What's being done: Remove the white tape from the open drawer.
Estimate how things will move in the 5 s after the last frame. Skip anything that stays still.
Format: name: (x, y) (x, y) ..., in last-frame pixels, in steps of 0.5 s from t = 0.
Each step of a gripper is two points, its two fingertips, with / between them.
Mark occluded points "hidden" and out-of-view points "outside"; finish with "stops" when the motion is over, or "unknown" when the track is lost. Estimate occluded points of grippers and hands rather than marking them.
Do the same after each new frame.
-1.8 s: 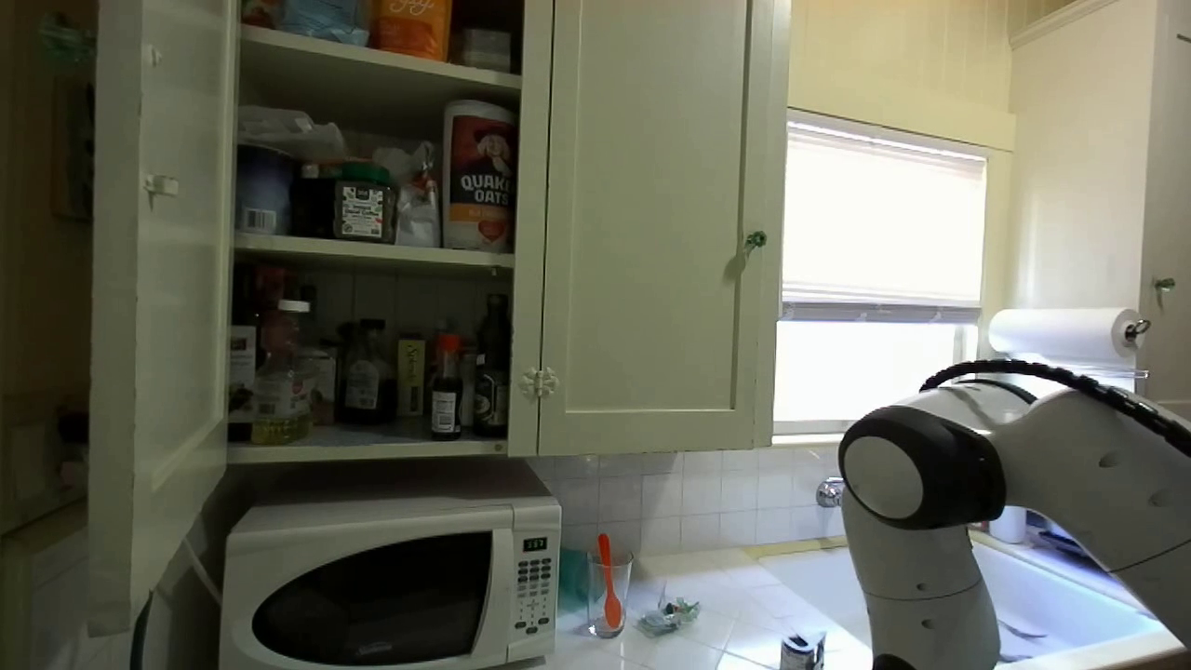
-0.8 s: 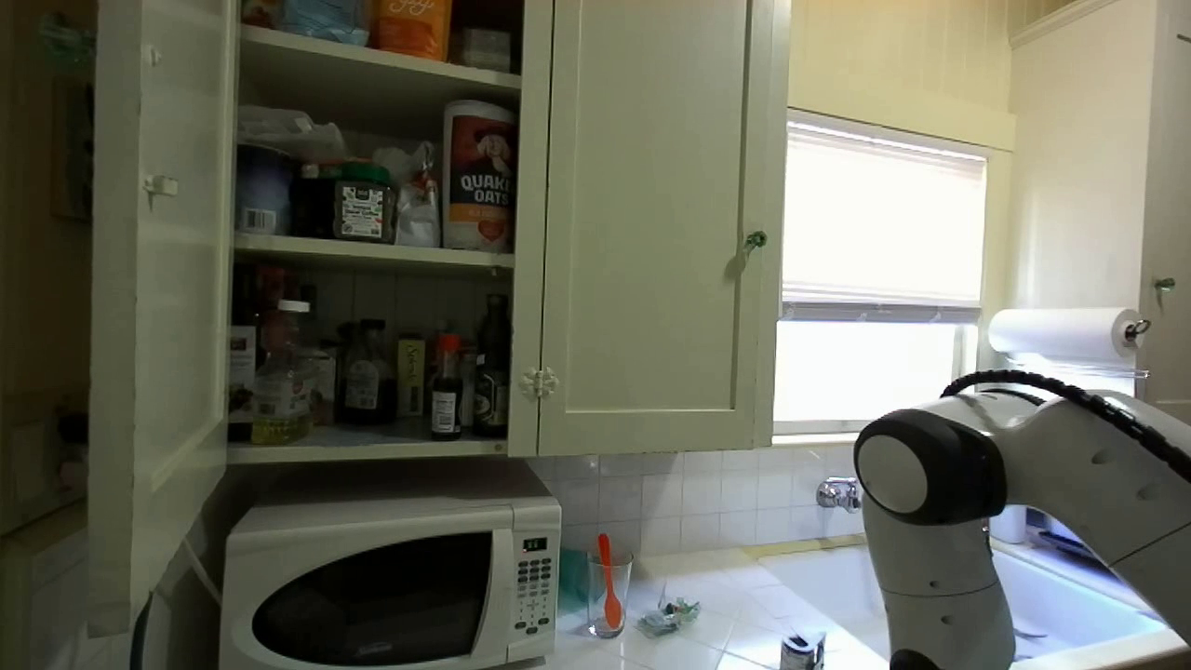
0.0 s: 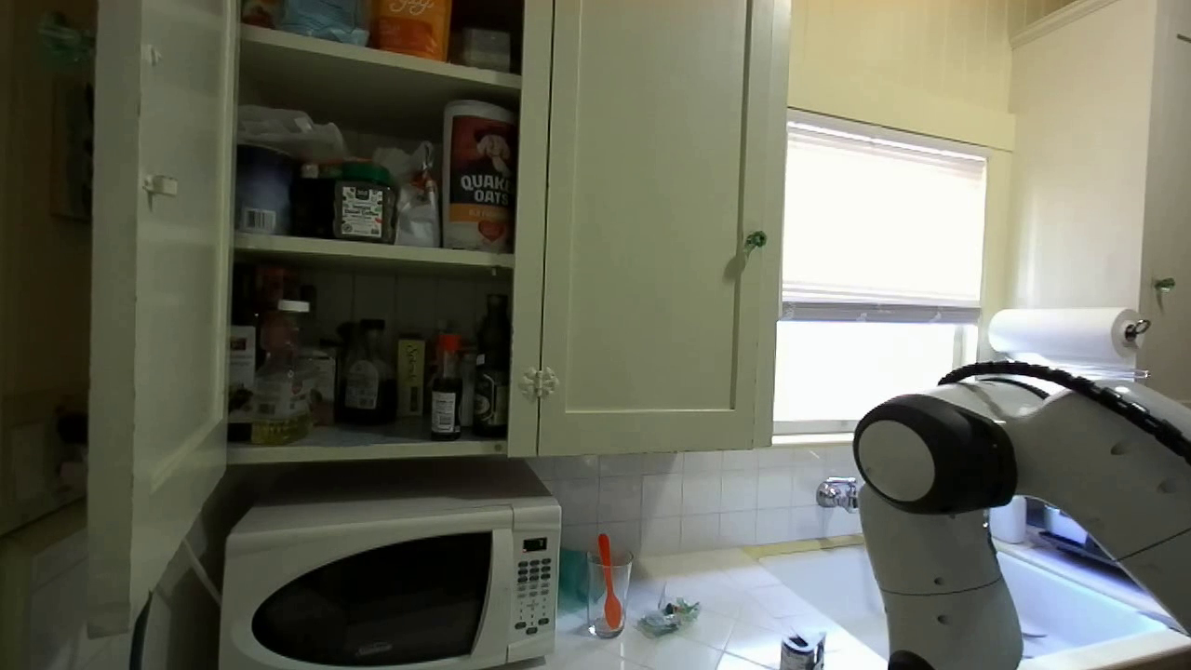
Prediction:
gripper: outside outside outside outside outside outside (788, 652)/(781, 656) (814, 666)/outside (846, 630)/(841, 636) (835, 616)/(832, 622) (850, 638)/(850, 645)

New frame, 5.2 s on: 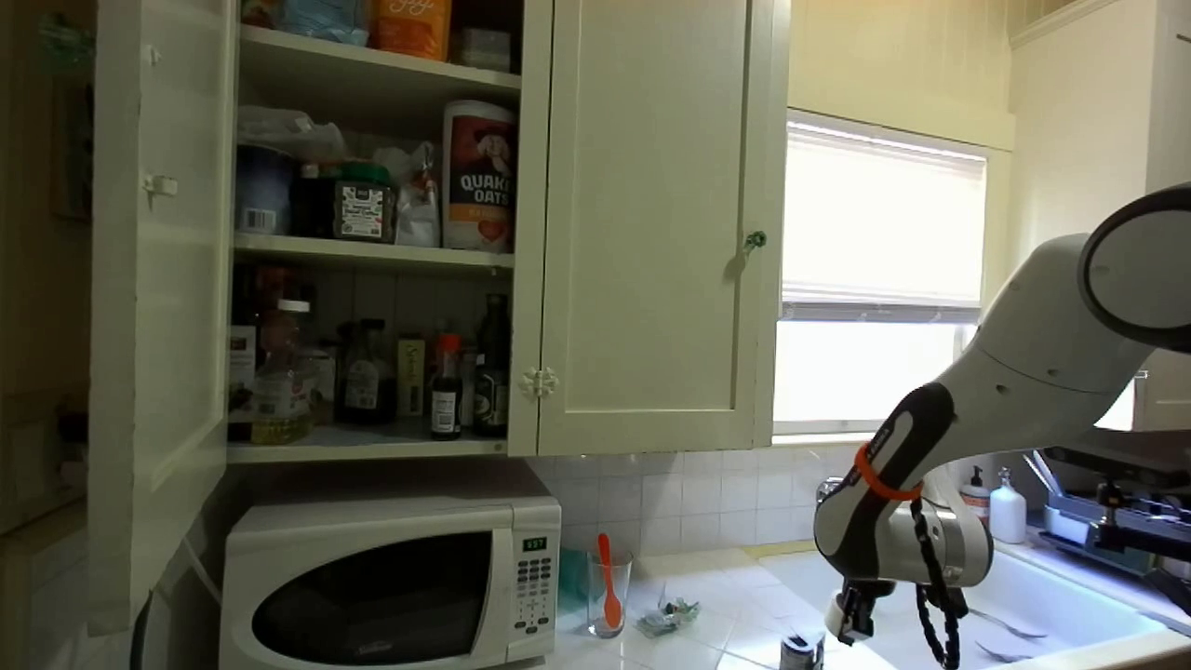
white tape roll: (843, 620) (829, 594) (821, 608) (836, 625) (814, 607) (800, 608) (793, 616) stops
gripper: (845, 635)/(846, 643) (831, 610)/(831, 617) (824, 622)/(828, 630) (844, 641)/(850, 649) (818, 619)/(822, 625) (807, 622)/(810, 629) (798, 629)/(802, 636) (799, 641)/(803, 647) (803, 642)/(807, 649) (795, 626)/(812, 652) (789, 598)/(814, 636)

